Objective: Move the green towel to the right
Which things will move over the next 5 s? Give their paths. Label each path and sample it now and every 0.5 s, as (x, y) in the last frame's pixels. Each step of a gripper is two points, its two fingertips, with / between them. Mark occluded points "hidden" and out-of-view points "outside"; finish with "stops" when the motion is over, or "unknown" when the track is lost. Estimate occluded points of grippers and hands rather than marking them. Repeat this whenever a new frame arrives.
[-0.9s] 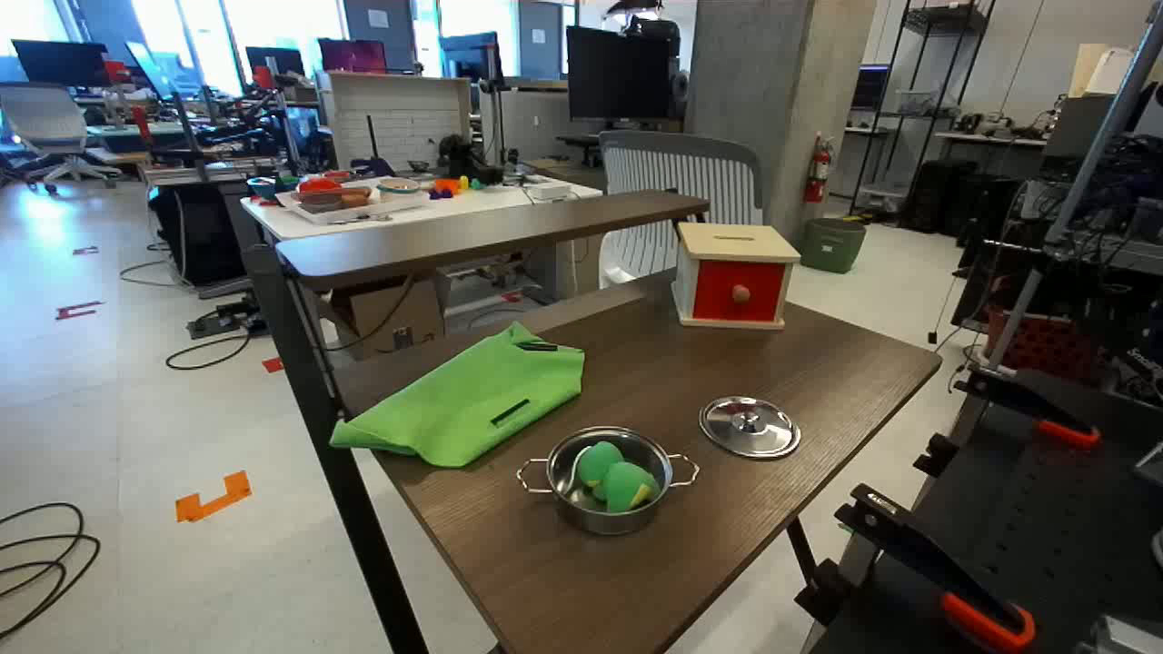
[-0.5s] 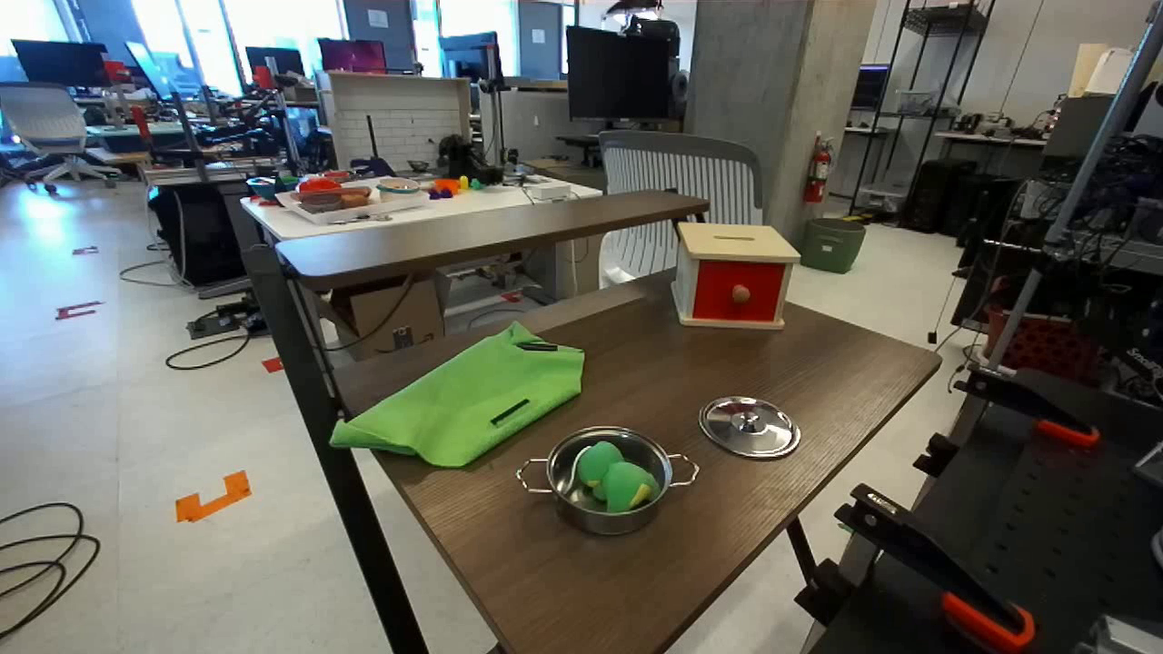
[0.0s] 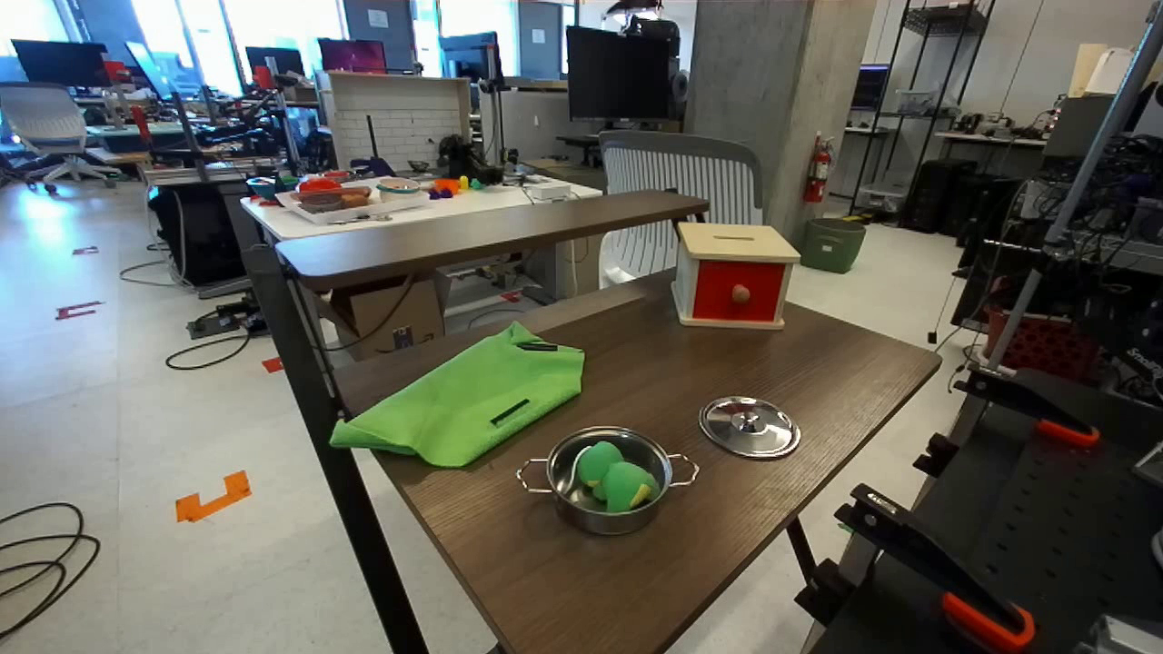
gripper: outside outside outside outside outside (855, 26)/(822, 39) (726, 46)/(704, 46) (632, 98)/(604, 98) (602, 202)/(565, 214) (589, 280)/(540, 315) (564, 305)/(506, 340)

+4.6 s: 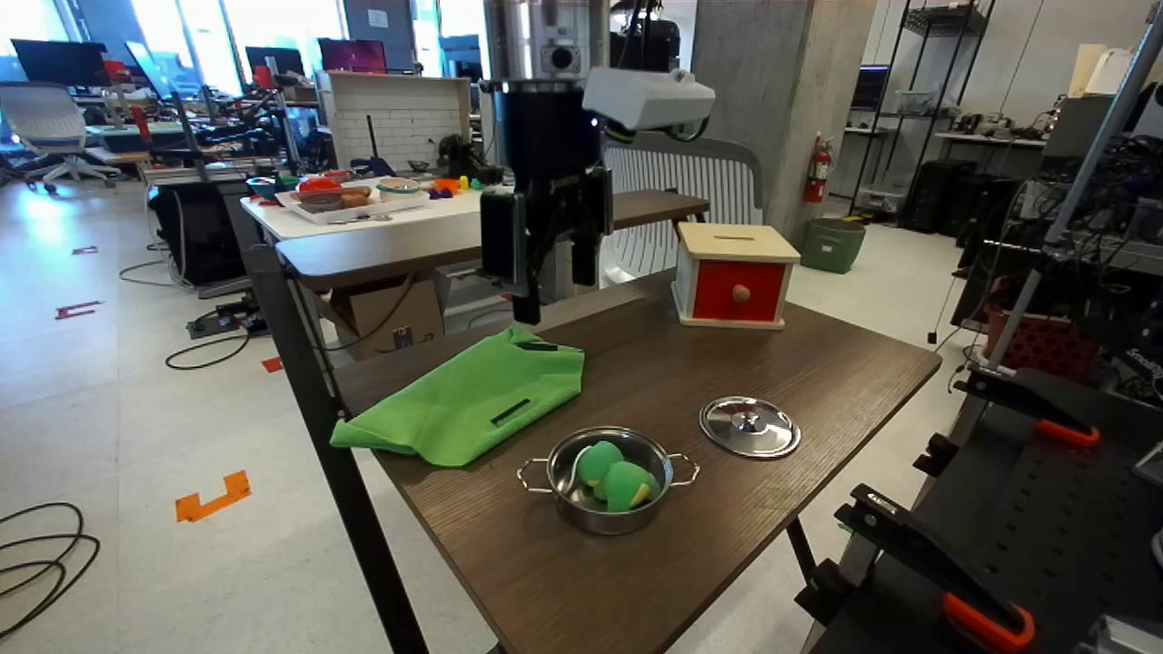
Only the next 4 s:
green towel: (471, 398) (471, 398) (471, 398) (477, 397) (484, 397) (494, 396) (537, 390) (616, 379) (668, 372)
gripper: (582, 285)/(531, 321) (559, 311)/(501, 347) (523, 349)/(461, 389) (521, 372)/(461, 413) (527, 375)/(468, 417) (557, 385)/(503, 426) (594, 391)/(545, 431) (664, 379)/(619, 414) (717, 374)/(675, 407)

